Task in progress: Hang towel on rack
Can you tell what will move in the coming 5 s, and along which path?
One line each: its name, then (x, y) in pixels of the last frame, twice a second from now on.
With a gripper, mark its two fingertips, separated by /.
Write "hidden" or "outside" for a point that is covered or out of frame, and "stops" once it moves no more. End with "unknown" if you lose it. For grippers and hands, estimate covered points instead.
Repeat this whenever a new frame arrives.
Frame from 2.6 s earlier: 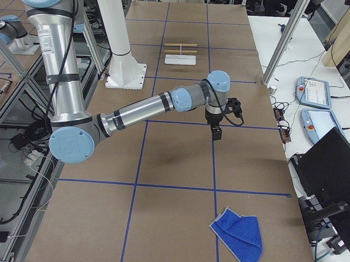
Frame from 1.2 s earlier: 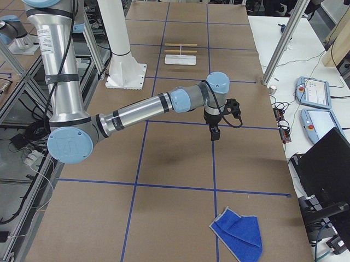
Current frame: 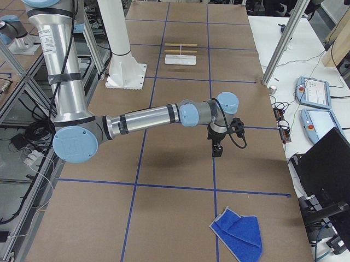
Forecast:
blue towel: (240, 234) (240, 234) (240, 234) (240, 234) (240, 234) (240, 234) (240, 234) (240, 234) (240, 225) (238, 197) (237, 168)
robot's right gripper: (209, 139)/(213, 154) (222, 160)/(227, 176) (229, 179)/(234, 194) (229, 192)/(234, 204) (233, 197)/(237, 208) (236, 203)/(237, 214) (239, 210)/(239, 221) (238, 213)/(237, 222) (236, 220)/(236, 220) (247, 210)/(247, 210) (248, 158)/(248, 158)

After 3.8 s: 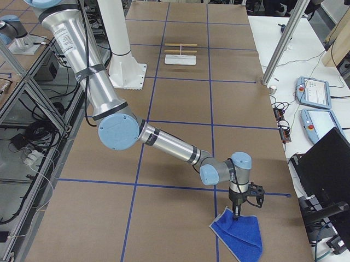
blue towel: (240, 234) (239, 206) (238, 178) (233, 141) (227, 101) (223, 69) (222, 53) (220, 52) (214, 51) (209, 51) (206, 52)
robot's left gripper: outside/(202, 3) outside/(202, 3) (206, 1)/(203, 4) (210, 7)/(208, 10) (212, 16)/(213, 16) (205, 28)/(209, 26) (199, 38)/(207, 34) (204, 36)/(215, 28) (205, 34)/(217, 26) stops
robot's right gripper: (236, 217)/(236, 221) (242, 218)/(242, 218) (251, 176)/(251, 176) (241, 119)/(241, 119) (232, 77)/(232, 77) (230, 50)/(229, 50) (227, 34)/(227, 34) (223, 34)/(223, 34) (219, 32)/(219, 32) (212, 33)/(212, 33) (209, 34)/(208, 34)

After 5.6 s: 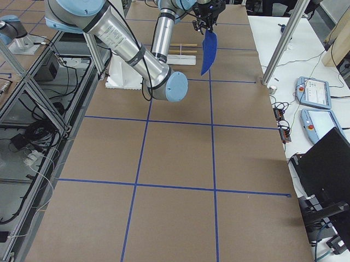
blue towel: (209, 51) (210, 50) (210, 50) (205, 52) (197, 55) (189, 58) (185, 57) (184, 54) (184, 51) (186, 50) (188, 50)
robot's left gripper: (204, 35)/(216, 26) (202, 35)/(214, 26) (204, 35)/(212, 30) (208, 33)/(208, 33) (205, 36)/(205, 36) (195, 44)/(195, 44) (186, 42)/(186, 42) (182, 37)/(182, 37) (186, 30)/(186, 30) (188, 29)/(188, 29) (186, 30)/(187, 25)
robot's right gripper: (211, 33)/(211, 33) (212, 31)/(212, 31) (212, 31)/(212, 31) (212, 32)/(212, 32) (214, 31)/(209, 35) (215, 33)/(204, 43) (214, 36)/(204, 46) (215, 38)/(204, 48) (215, 42)/(205, 52) stops

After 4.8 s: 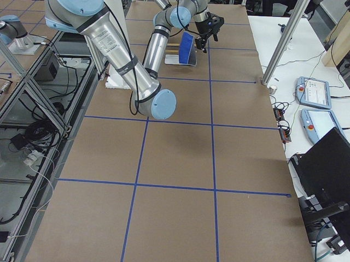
robot's left gripper: (187, 30)/(187, 28) (186, 30)/(188, 22) (198, 21)/(199, 14) (211, 11)/(211, 9) (213, 7)/(212, 11) (211, 1)/(209, 6) outside/(205, 2) outside/(206, 0) outside/(207, 4) (207, 2)/(206, 7) (207, 3)/(206, 7)
robot's right gripper: (216, 42)/(206, 53) (217, 44)/(206, 55) (219, 54)/(210, 65) (220, 69)/(213, 80) (219, 82)/(213, 94) (215, 92)/(212, 104) (205, 112)/(205, 125) (199, 124)/(201, 138) (197, 124)/(198, 139) (198, 124)/(199, 139) (199, 126)/(201, 141)

